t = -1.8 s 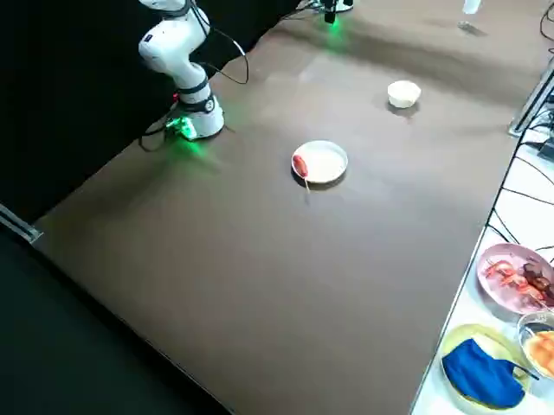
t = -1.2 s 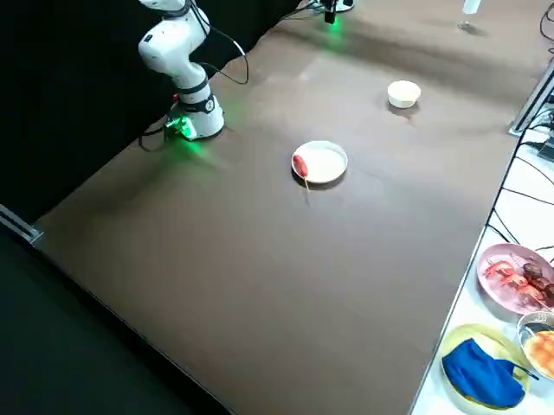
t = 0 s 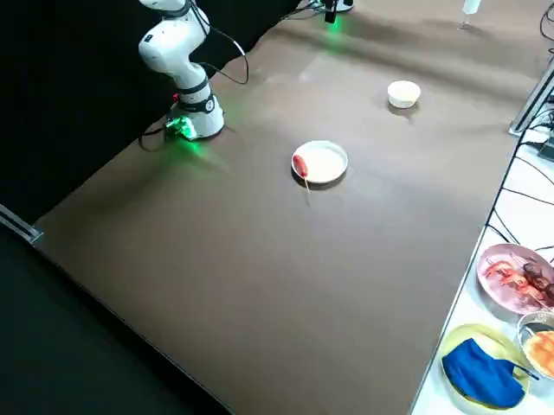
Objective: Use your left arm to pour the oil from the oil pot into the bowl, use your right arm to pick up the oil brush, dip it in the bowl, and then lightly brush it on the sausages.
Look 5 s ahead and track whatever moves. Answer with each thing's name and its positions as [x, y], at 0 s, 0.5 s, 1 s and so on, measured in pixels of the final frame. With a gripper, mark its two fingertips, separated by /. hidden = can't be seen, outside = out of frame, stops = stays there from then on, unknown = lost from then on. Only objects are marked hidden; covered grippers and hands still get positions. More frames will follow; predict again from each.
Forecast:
robot's left gripper: outside outside outside outside outside outside outside outside [462, 0]/[482, 3] [464, 5]/[478, 7] [474, 2]/[489, 4]
robot's right gripper: [331, 22]/[347, 6] [331, 22]/[347, 6] [331, 22]/[347, 6] [335, 27]/[351, 11] [334, 32]/[349, 16] [330, 46]/[343, 28] [336, 46]/[351, 27] [338, 46]/[353, 27] [340, 43]/[355, 24] stops

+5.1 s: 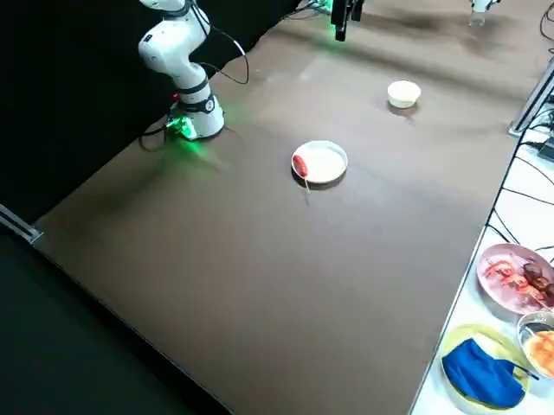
clear oil bottle with white cap: [480, 9] [470, 10] [460, 12] [446, 26] [432, 39] [434, 43] [445, 41] [456, 36] [465, 23] [474, 10] [478, 3]
robot's left gripper: [476, 4]/[491, 5] [474, 1]/[489, 5] [447, 21]/[462, 25] [430, 37]/[445, 40] [421, 47]/[438, 48] [417, 58]/[434, 59] [425, 55]/[442, 55] [451, 41]/[467, 42] [466, 23]/[481, 27] outside/[487, 5] outside
robot's right gripper: [341, 40]/[355, 21] [339, 38]/[352, 20] [343, 33]/[354, 15] [344, 36]/[354, 18] [349, 43]/[359, 22] [352, 43]/[363, 20] [352, 45]/[364, 20] [356, 45]/[367, 19] [373, 61]/[383, 34] [397, 77]/[403, 52] [416, 97]/[417, 77]

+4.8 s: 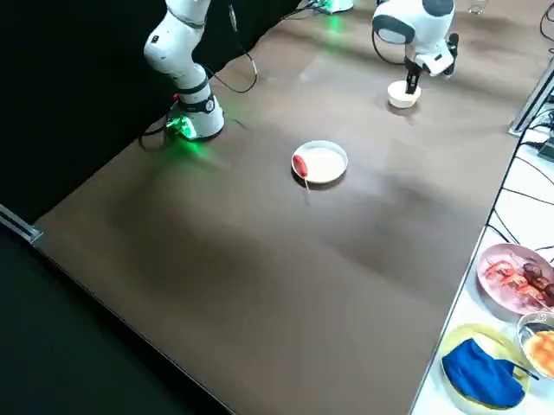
orange oil brush: [409, 99] [409, 99] [409, 99] [409, 99] [409, 99] [408, 99] [408, 98] [408, 92] [402, 79] [385, 84] [354, 111]
robot's left gripper: outside outside outside outside/[487, 1] [472, 1]/[486, 2] outside outside outside outside outside outside
robot's right gripper: [409, 93]/[412, 73] [418, 102]/[418, 88] [416, 108]/[416, 97] [413, 109]/[413, 98] [412, 108]/[412, 100] [412, 106]/[412, 99] [413, 104]/[413, 100] [417, 95]/[417, 94] [415, 79]/[415, 78] [382, 84]/[382, 83] [345, 129]/[345, 128]

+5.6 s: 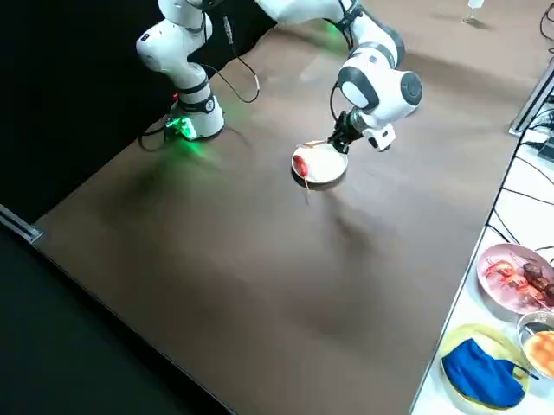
orange oil brush: [317, 144] [316, 156] [318, 162] [323, 164] [325, 165] [319, 161] [319, 153] [327, 136] [336, 120] [376, 89] hidden
sausage on a stick: [301, 169] [301, 169] [301, 169] [301, 169] [300, 168] [295, 166] [292, 164] [290, 163] stops
white plate: [319, 162] [319, 162] [319, 162] [319, 162] [318, 162] [315, 162] [312, 163] stops
robot's right gripper: [331, 142]/[331, 141] [329, 155]/[330, 154] [335, 165]/[335, 164] [347, 162]/[347, 161] [338, 161]/[338, 160] [330, 158]/[329, 157] [327, 153]/[327, 152] [329, 141]/[329, 140] [350, 118]/[350, 117] [385, 88]/[385, 87] [407, 82]/[408, 81]

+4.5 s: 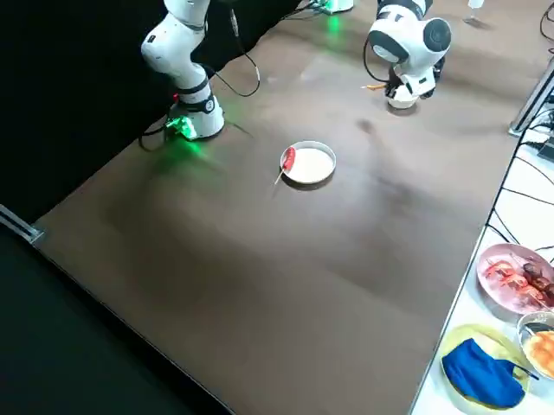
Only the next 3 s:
orange oil brush: [379, 87] hidden hidden hidden [405, 100] stops
robot's right gripper: [386, 88]/[387, 86] [408, 82]/[409, 81] [411, 89]/[412, 88] [410, 98]/[411, 97] [405, 103]/[414, 95] [402, 103]/[411, 94] [390, 89]/[399, 76]

